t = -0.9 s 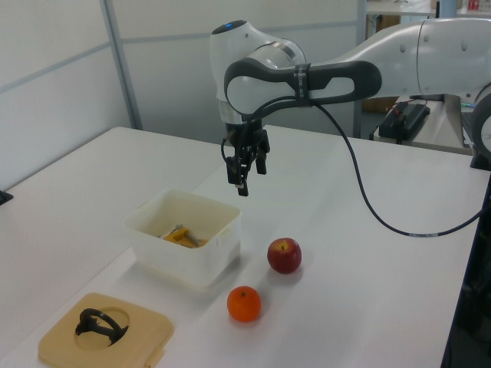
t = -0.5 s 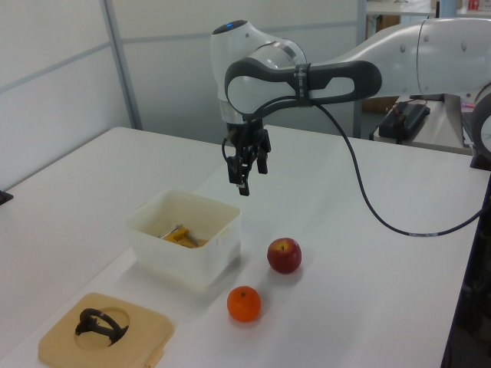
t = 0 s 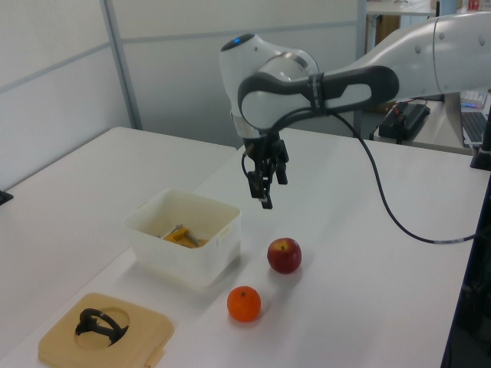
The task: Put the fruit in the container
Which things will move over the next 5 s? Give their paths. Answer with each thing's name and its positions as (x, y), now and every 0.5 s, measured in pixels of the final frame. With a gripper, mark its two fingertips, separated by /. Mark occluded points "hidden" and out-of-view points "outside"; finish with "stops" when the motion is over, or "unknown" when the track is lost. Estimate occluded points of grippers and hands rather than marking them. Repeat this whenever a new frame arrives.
red apple: (284, 255) (284, 255) (284, 255) (283, 255) (256, 216) (222, 181) (210, 206) (210, 239) (216, 235) hidden hidden
gripper: (282, 184)/(268, 206) (290, 213)/(279, 238) (292, 237)/(285, 264) (290, 241)/(285, 267) (266, 212)/(256, 234) (234, 169)/(213, 185) (226, 192)/(203, 208) (262, 200)/(245, 222) (271, 250)/(264, 280) (260, 276)/(256, 309) (242, 282)/(236, 315)

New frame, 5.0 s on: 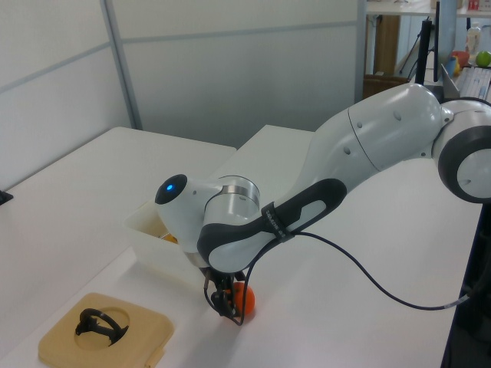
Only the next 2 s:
orange: (238, 299) (239, 295) (224, 232) (199, 215) hidden
gripper: (241, 281)/(236, 314) (241, 282)/(237, 310) (231, 219)/(218, 244) (208, 206)/(188, 224) (225, 209)/(202, 233)

